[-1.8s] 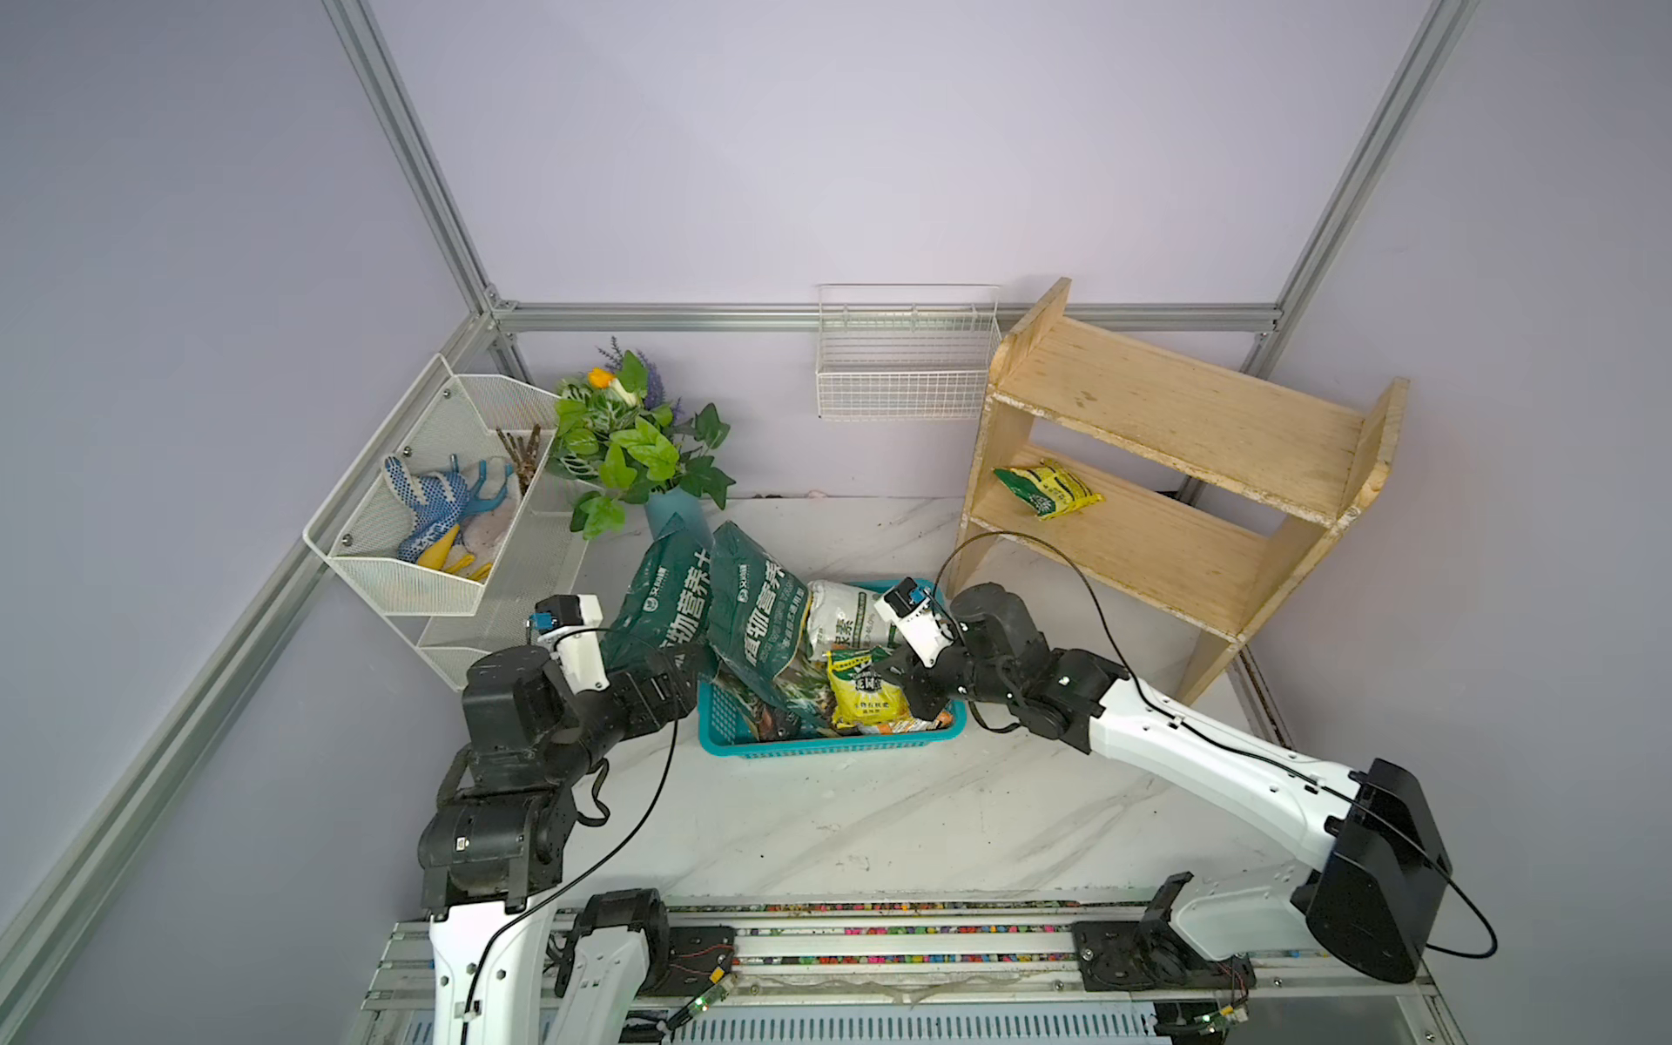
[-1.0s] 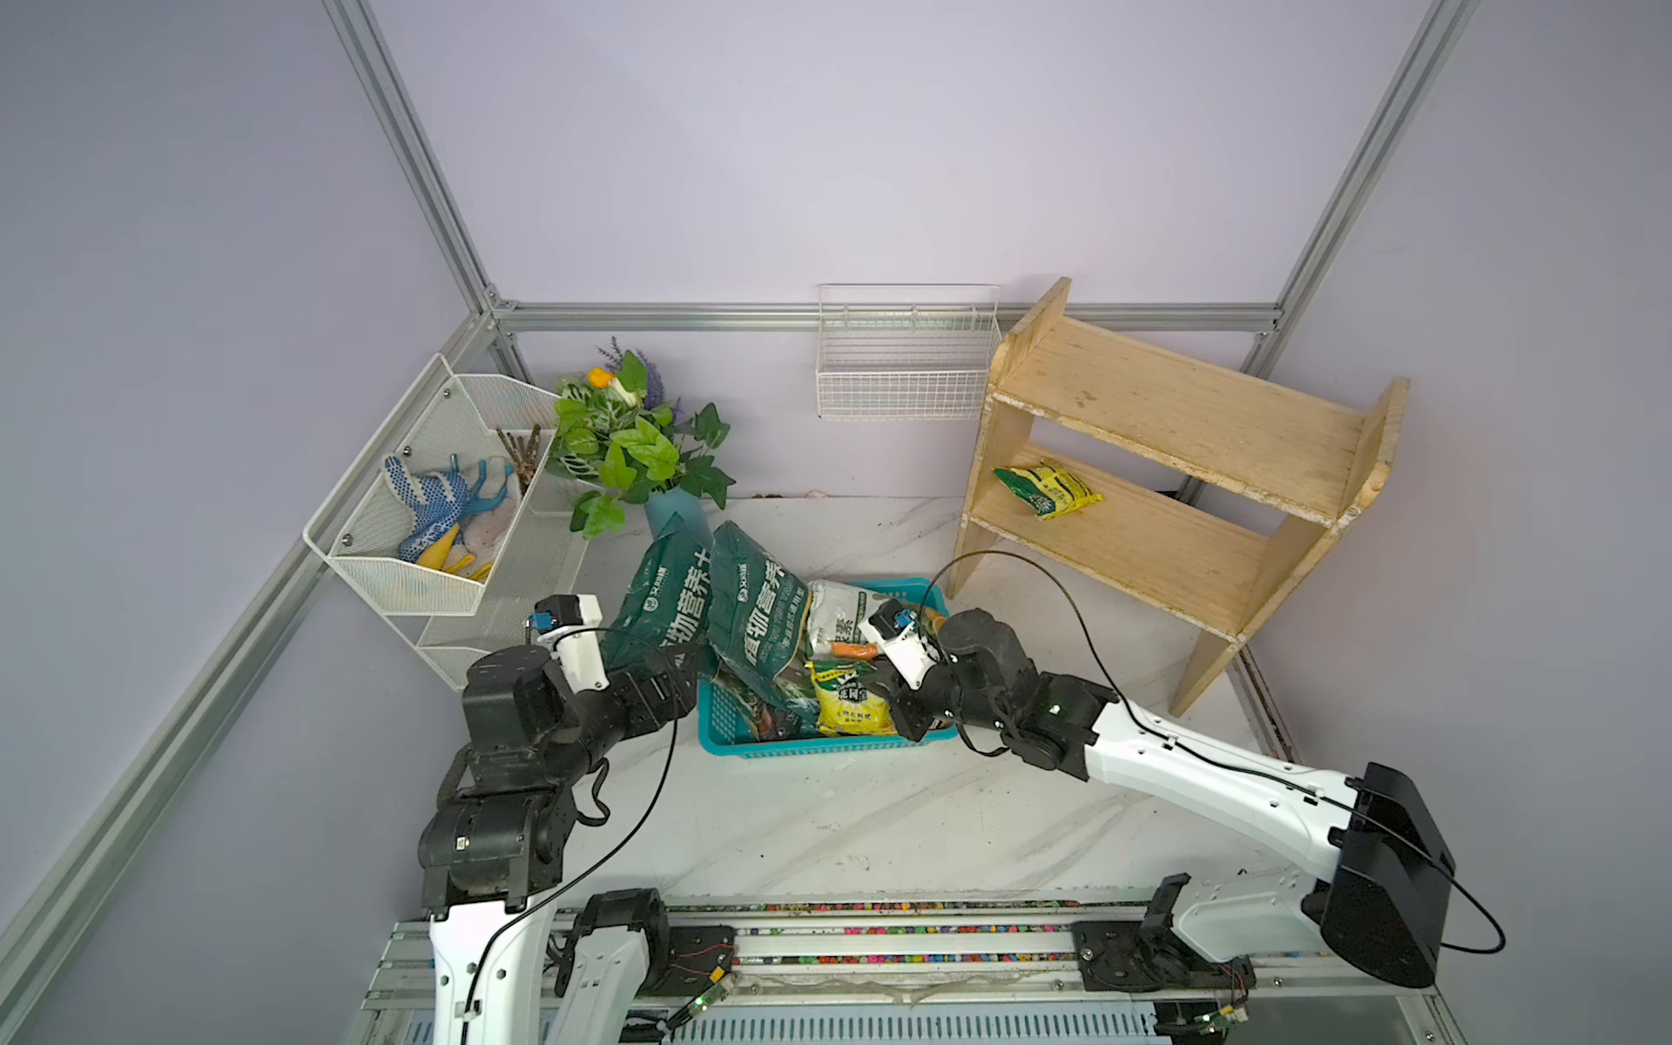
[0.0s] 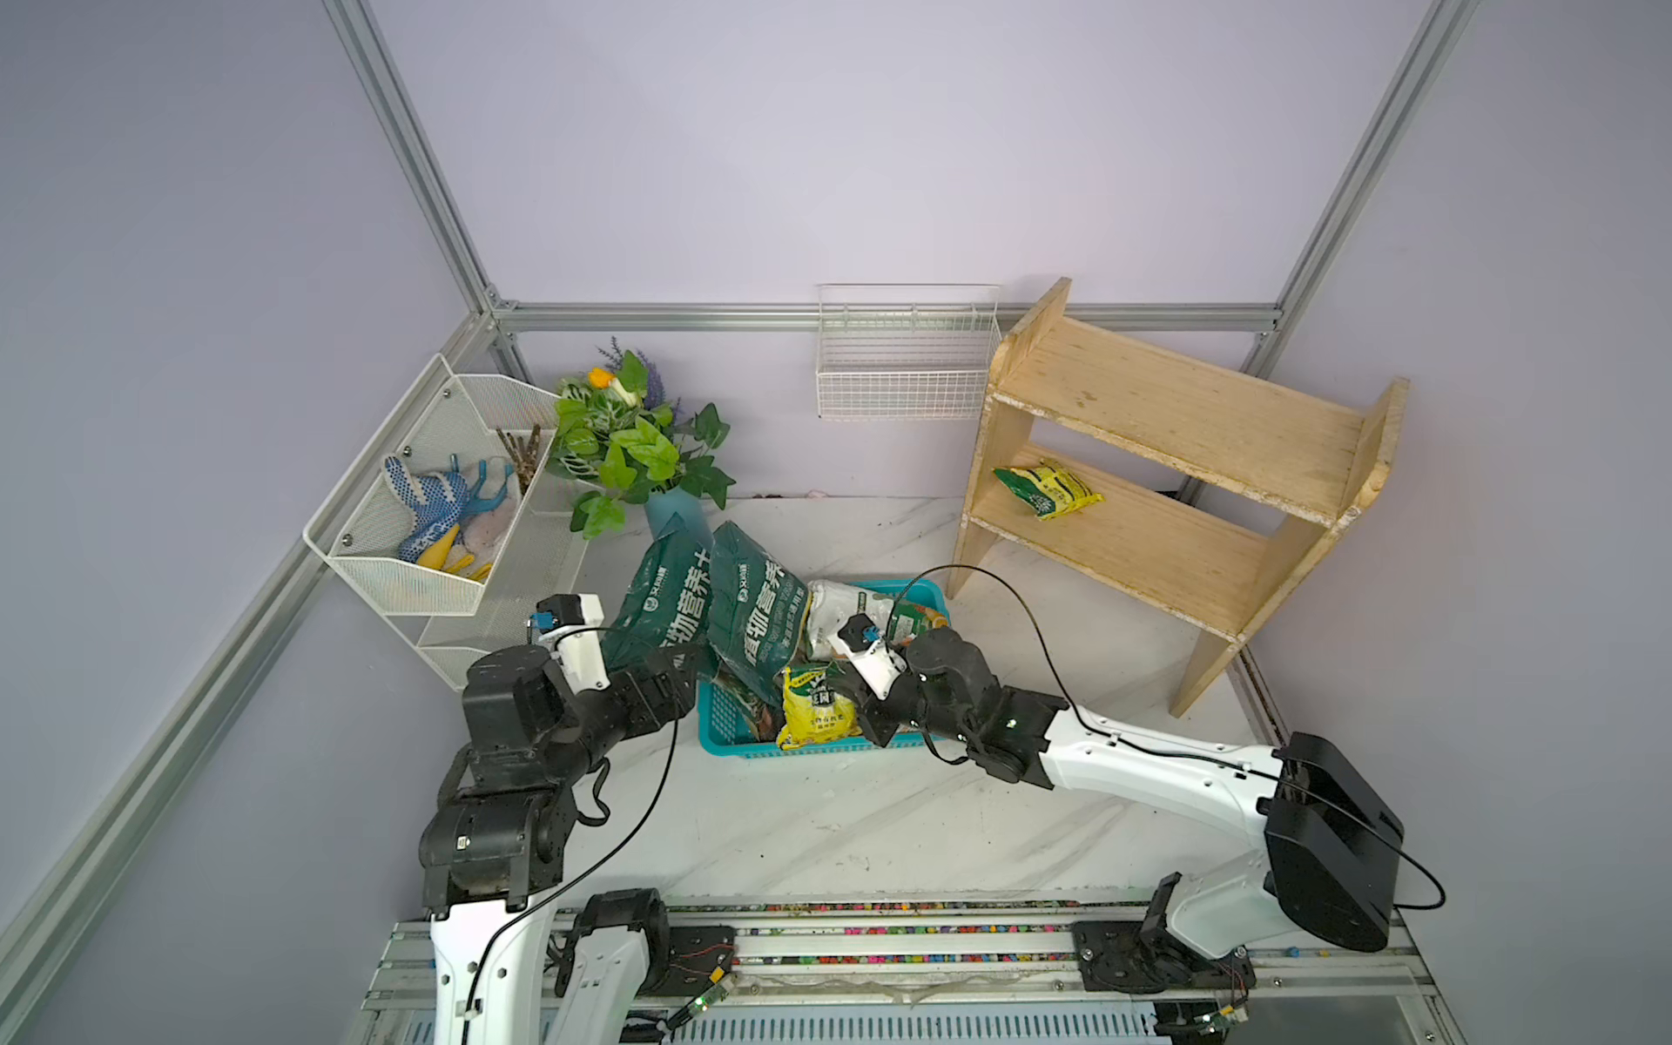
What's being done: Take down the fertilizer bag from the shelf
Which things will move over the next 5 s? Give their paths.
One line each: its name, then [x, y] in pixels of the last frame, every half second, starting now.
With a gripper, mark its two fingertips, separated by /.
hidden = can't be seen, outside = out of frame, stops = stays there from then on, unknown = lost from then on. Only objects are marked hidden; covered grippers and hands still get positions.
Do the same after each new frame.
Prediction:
robot's left gripper: [636, 668]/[698, 649] [700, 684]/[705, 683] [814, 731]/[816, 731] [825, 721]/[828, 721] [831, 716]/[834, 716] [807, 720]/[810, 719] [732, 715]/[797, 704] [708, 723]/[779, 721] [690, 709]/[765, 724] stops
robot's right gripper: [831, 679]/[832, 678] [849, 670]/[850, 669] [847, 678]/[847, 678] [844, 687]/[844, 686] [849, 697]/[849, 697] [829, 702]/[829, 701] [842, 628]/[885, 592] [973, 533]/[1037, 524] [982, 498]/[1042, 487] [1009, 505]/[1062, 492] [1039, 504]/[1040, 504]

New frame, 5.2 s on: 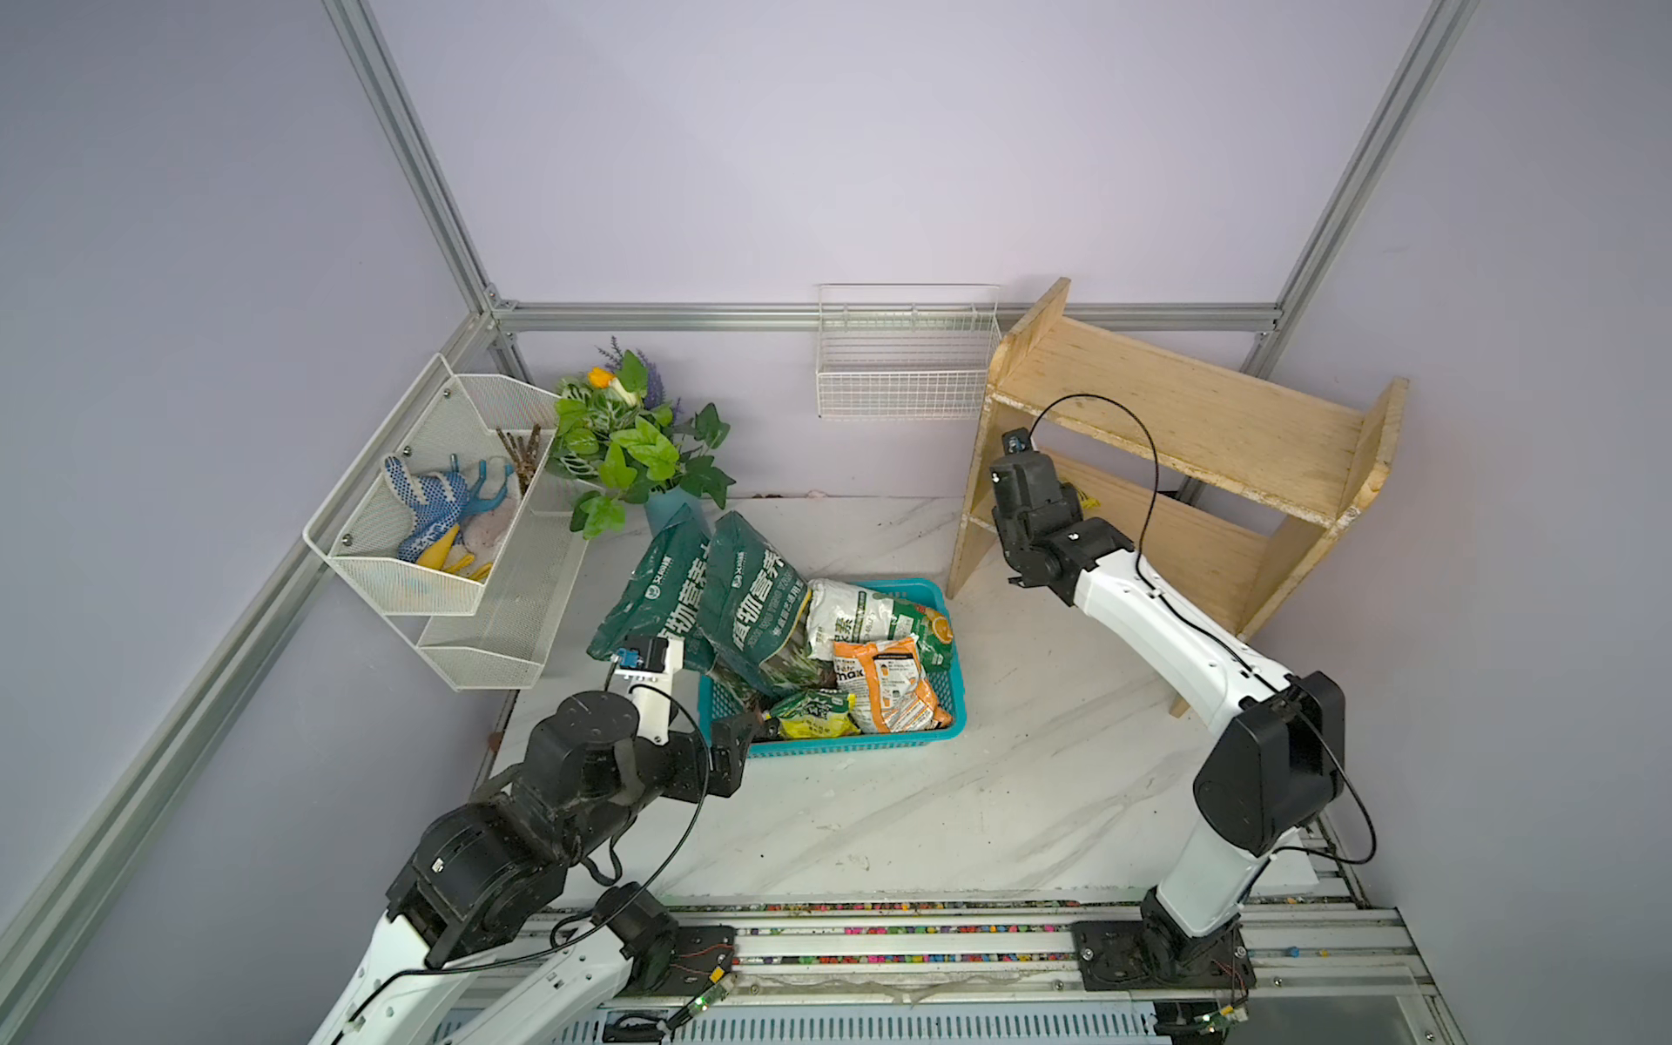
yellow-green fertilizer bag: [1053, 496] [1053, 509] [982, 541] [956, 601] [921, 671] [890, 702] [891, 699] [902, 695] stops
robot's left gripper: [678, 706]/[754, 718] [678, 706]/[754, 719] [678, 706]/[754, 719] [678, 707]/[754, 719] [678, 707]/[754, 719] [676, 706]/[753, 718] [677, 707]/[753, 719] [792, 733]/[835, 744] [905, 735]/[907, 736] [908, 722]/[911, 722] [894, 719]/[897, 719]
robot's right gripper: [1045, 501]/[1046, 501] [1081, 490]/[1082, 490] [1011, 514]/[1012, 514] [978, 573]/[980, 572] [944, 641]/[946, 640] [918, 682]/[919, 681] [916, 672]/[917, 671] [928, 676]/[929, 675] [919, 685]/[919, 684] stops

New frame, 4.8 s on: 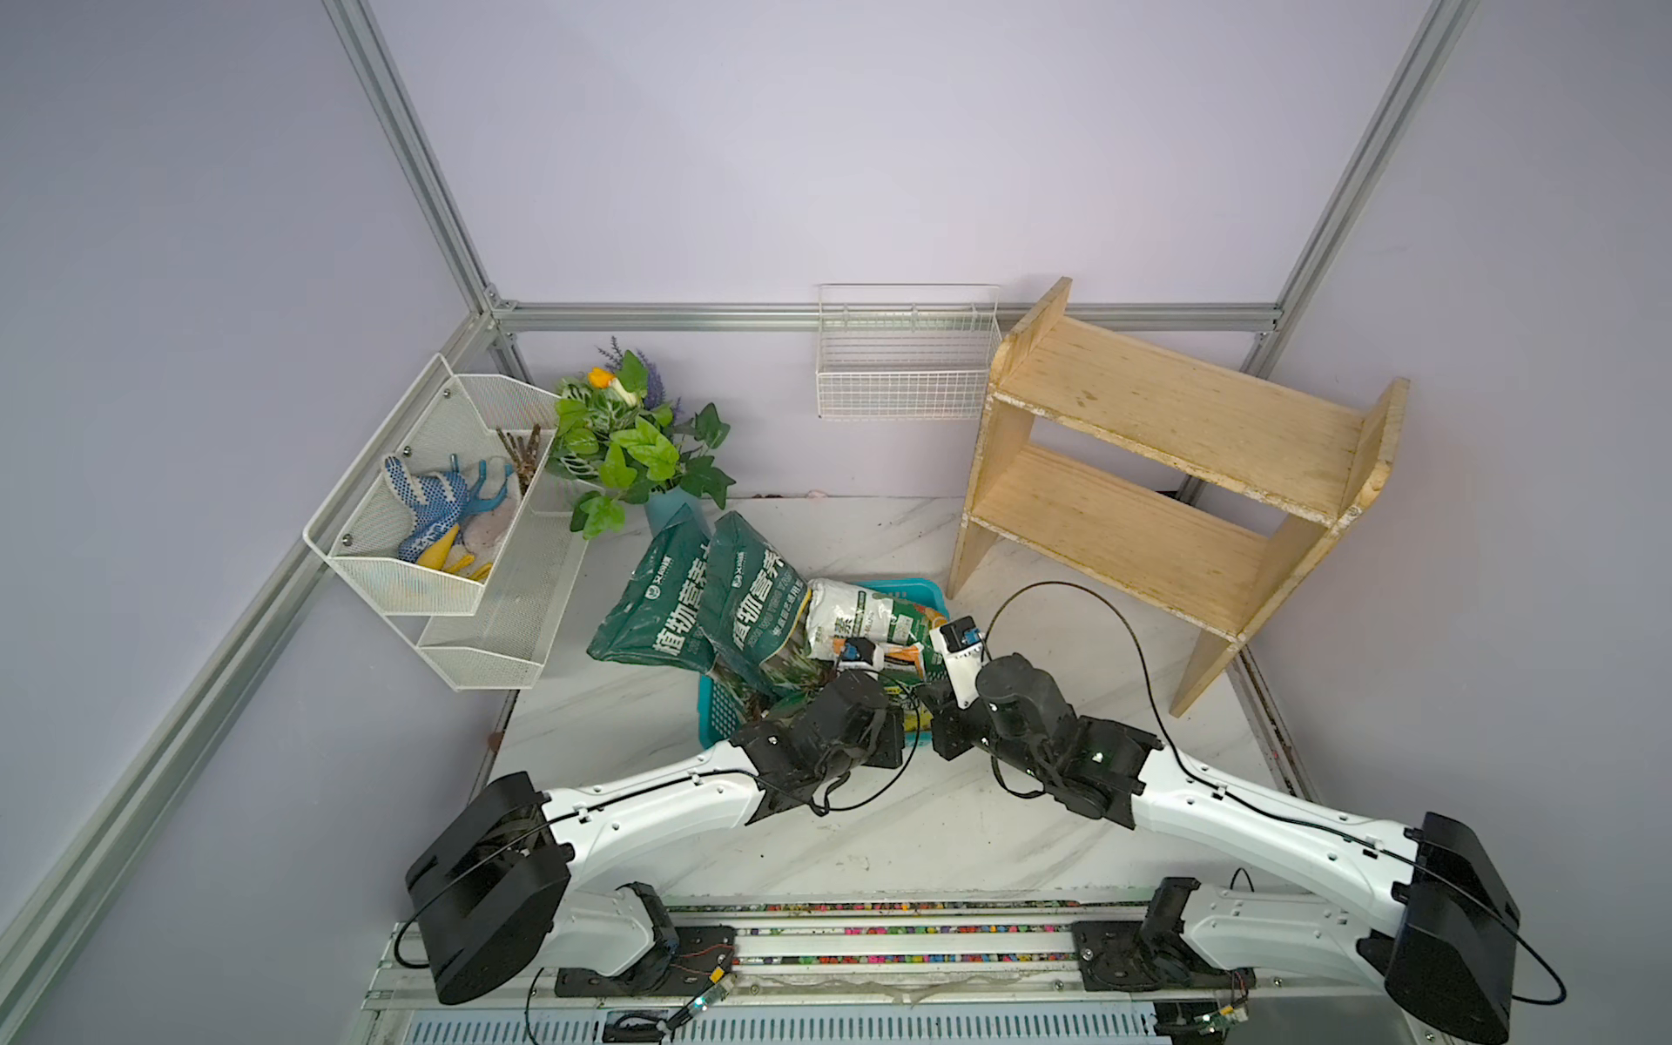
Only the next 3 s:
robot's left gripper: [896, 719]/[898, 719] [836, 703]/[883, 706] [669, 670]/[741, 650] [573, 720]/[647, 677] [548, 732]/[613, 677] [547, 733]/[602, 681] [614, 674]/[679, 658]
robot's right gripper: [921, 690]/[922, 689] [935, 684]/[946, 678] [985, 658]/[1043, 652] [1046, 647]/[1118, 659] [1084, 634]/[1153, 648] [1079, 616]/[1146, 627] [1065, 627]/[1129, 630]

